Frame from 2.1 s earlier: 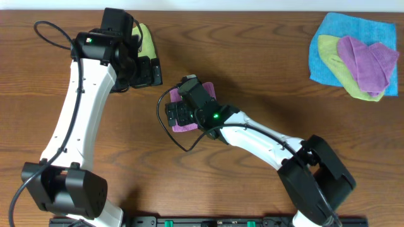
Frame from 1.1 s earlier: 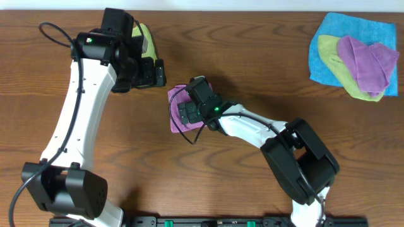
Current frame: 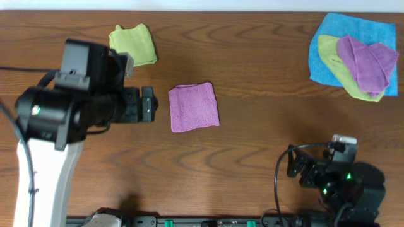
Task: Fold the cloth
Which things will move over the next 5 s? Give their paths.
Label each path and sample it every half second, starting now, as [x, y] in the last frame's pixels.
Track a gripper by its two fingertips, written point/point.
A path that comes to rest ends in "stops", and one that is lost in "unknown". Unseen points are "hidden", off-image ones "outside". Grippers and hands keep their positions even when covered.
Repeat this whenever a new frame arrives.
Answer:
folded purple cloth: [194, 107] [194, 107] [194, 107] [194, 107] [194, 107] [194, 107] [194, 107] [194, 107] [194, 107] [194, 107] [197, 98]
robot's left gripper: [120, 108]/[156, 106] [105, 128]/[144, 126] [102, 130]/[142, 130] [98, 144]/[138, 145] [97, 169]/[136, 169] [104, 188]/[135, 168] [129, 176]/[146, 147] [175, 160]/[180, 131] [190, 140]/[196, 114] [189, 129]/[193, 104] [193, 113]/[194, 106]
robot's right gripper: [289, 148]/[321, 153] [296, 148]/[327, 158] [296, 150]/[327, 160] [299, 137]/[330, 146] [290, 144]/[319, 152] stops

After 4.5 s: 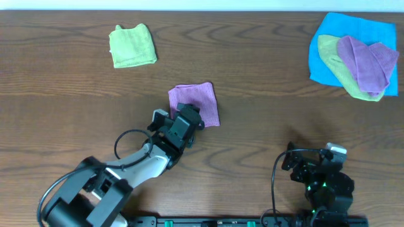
folded purple cloth: [194, 107] [197, 98] [196, 97] [171, 78] [125, 35] [123, 18] [127, 8] [131, 14] [137, 20] [140, 28] [138, 36]
robot's left gripper: [189, 129]/[193, 104] [193, 113]/[194, 106] [192, 107]/[192, 107] [172, 78]/[172, 77] [122, 28]/[122, 27] [128, 13]/[128, 13] [128, 3]/[129, 2] [132, 9]/[132, 9] [140, 16]/[140, 15] [143, 26]/[143, 25] [136, 34]/[136, 34]

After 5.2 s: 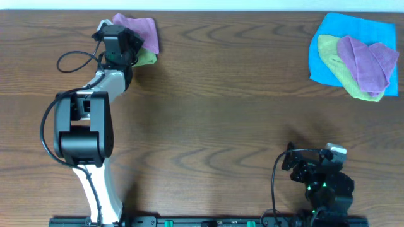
folded purple cloth: [135, 36] [136, 40] [132, 44] stops
robot's left gripper: [134, 33]/[134, 32] [133, 45]/[133, 44] [127, 47]/[127, 46] [123, 59]/[132, 36] [119, 69]/[127, 42] [115, 10]/outside [119, 34]/[126, 14] [129, 23]/[137, 4] [135, 18]/outside [140, 26]/[149, 5] [100, 45]/[130, 30]

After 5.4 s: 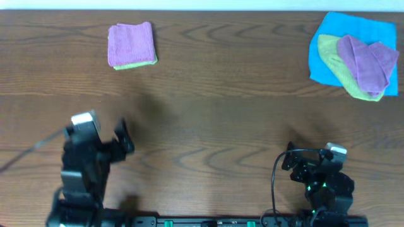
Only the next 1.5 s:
robot's left gripper: [91, 133]/[124, 125] [104, 161]/[135, 158] [105, 171]/[136, 170] [105, 171]/[136, 169]

